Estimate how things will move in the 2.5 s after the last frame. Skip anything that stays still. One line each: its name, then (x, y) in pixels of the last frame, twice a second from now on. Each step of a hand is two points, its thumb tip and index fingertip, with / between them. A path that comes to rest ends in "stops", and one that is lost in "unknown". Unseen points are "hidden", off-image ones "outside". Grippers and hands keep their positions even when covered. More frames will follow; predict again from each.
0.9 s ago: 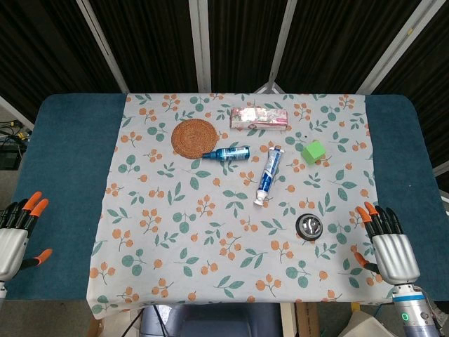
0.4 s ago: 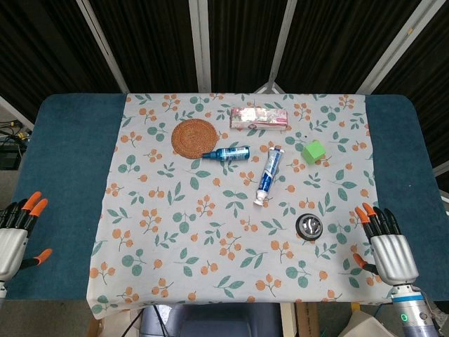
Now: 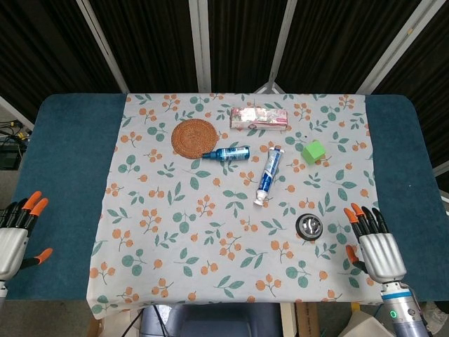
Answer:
right robot hand: (348, 246)/(345, 209) (329, 244)/(318, 213) (324, 246)/(314, 218) (326, 249)/(314, 218) (327, 250)/(315, 219) (335, 236)/(333, 198)

